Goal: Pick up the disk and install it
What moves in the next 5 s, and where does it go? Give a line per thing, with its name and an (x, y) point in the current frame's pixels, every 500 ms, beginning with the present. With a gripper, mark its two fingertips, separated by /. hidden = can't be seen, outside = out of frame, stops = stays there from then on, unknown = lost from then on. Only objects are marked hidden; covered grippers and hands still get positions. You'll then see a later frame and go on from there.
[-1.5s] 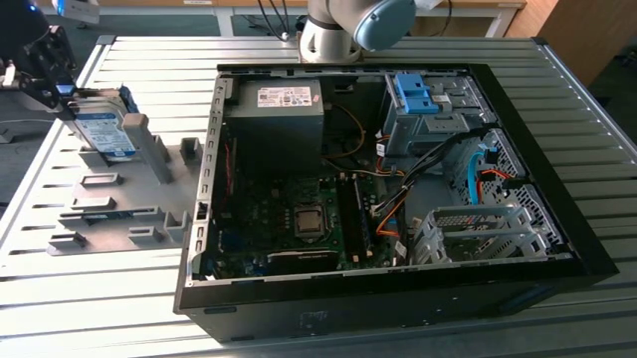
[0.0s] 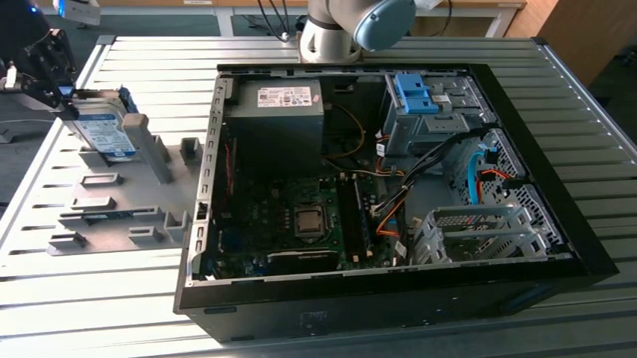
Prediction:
hard disk in blue caddy: (110, 126) (110, 125) (109, 124) (108, 123) (106, 121) (104, 118) (102, 114) (99, 110) (96, 107) (93, 103) (90, 99)
gripper: (81, 111)/(75, 123) (81, 110)/(75, 122) (80, 109)/(74, 121) (79, 107)/(73, 120) (77, 105)/(71, 117) (75, 101)/(69, 114) (72, 97)/(66, 110) (69, 93)/(63, 106) (66, 89)/(59, 101) (63, 84)/(56, 97) (60, 80)/(53, 92)

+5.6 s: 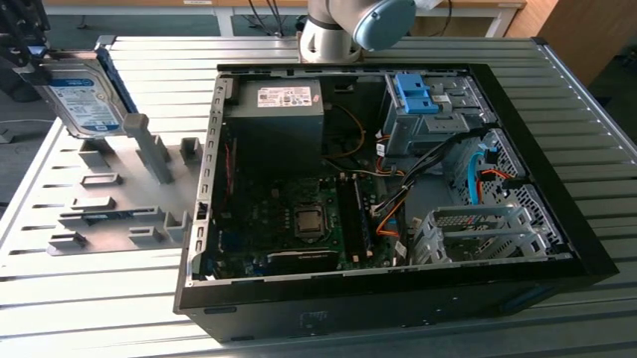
hard disk in blue caddy: (88, 94) (84, 90) (82, 86) (80, 83) (77, 79) (75, 75) (72, 71) (69, 67) (67, 64) (65, 60) (63, 57)
gripper: (57, 75)/(49, 88) (54, 71)/(46, 84) (51, 67)/(43, 80) (48, 63)/(40, 76) (46, 59)/(37, 72) (43, 55)/(34, 68) (40, 51)/(31, 63) (36, 46)/(27, 58) (33, 42)/(24, 54) (30, 37)/(21, 50) (27, 33)/(18, 46)

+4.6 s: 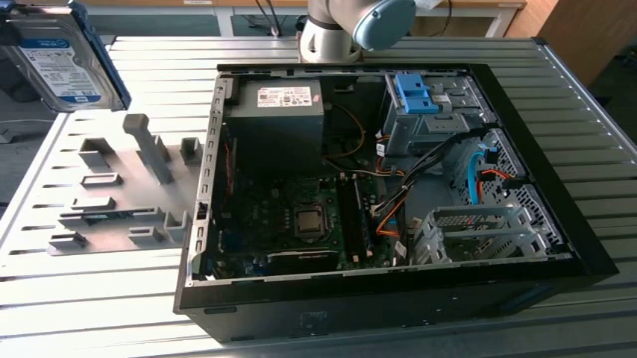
hard disk in blue caddy: (65, 60) (62, 56) (60, 53) (59, 51) (59, 50) (58, 49) (56, 47) (54, 43) (52, 40) (50, 37) (48, 34)
gripper: (30, 36)/(20, 49) (27, 32)/(17, 45) (25, 29)/(15, 41) (23, 26)/(13, 39) (22, 25)/(12, 38) (22, 25)/(11, 37) (20, 22)/(9, 34) (17, 18)/(6, 30) (14, 14)/(3, 26) (11, 10)/(0, 22) (9, 6)/outside

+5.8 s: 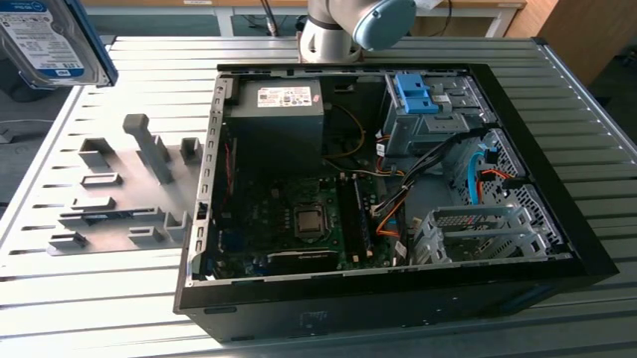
hard disk in blue caddy: (45, 29) (42, 26) (40, 23) (38, 20) (36, 17) (35, 14) (33, 12) (32, 11) stops

